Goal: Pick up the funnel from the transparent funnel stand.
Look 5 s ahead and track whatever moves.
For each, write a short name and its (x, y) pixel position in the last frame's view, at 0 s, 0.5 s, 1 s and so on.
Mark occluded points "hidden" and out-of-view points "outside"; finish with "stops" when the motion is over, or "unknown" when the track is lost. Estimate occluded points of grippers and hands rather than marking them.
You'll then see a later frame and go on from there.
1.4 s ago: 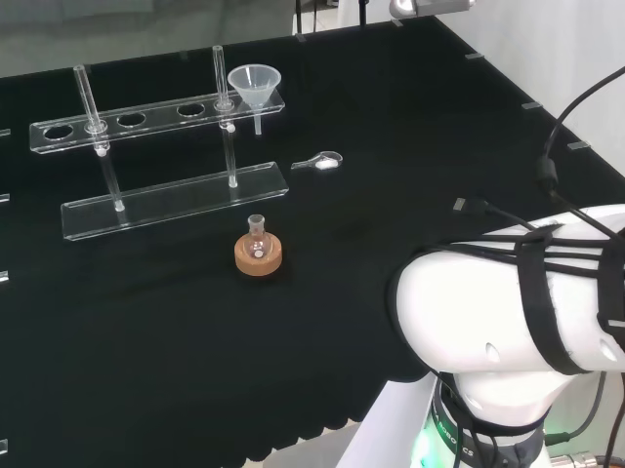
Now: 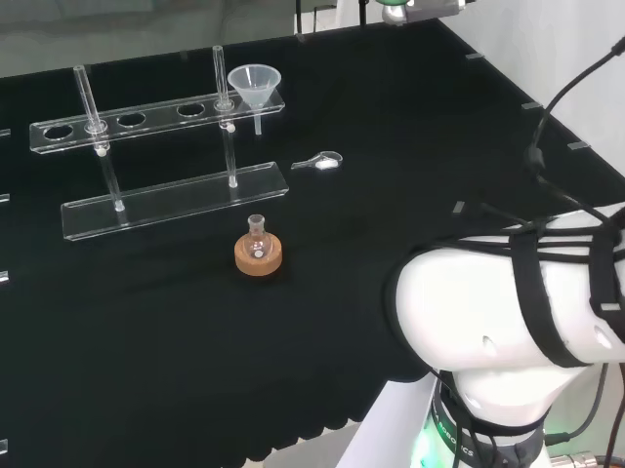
robot's hand: outside outside outside outside (245, 7) (236, 25) (235, 51) (243, 63) (243, 72) (244, 80) (248, 79)

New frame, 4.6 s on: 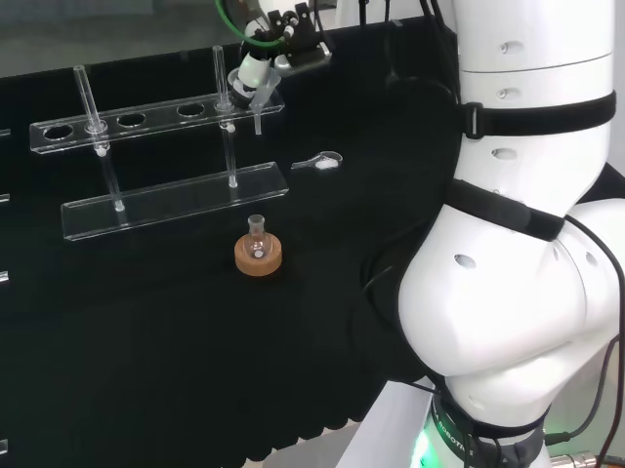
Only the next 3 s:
translucent plastic funnel: (255, 90) (255, 90) (255, 90) (260, 82) (258, 45) (260, 30) (263, 27)
robot's hand: (246, 79) (246, 80) (244, 83) (253, 81) (252, 39) (256, 25) (262, 26)

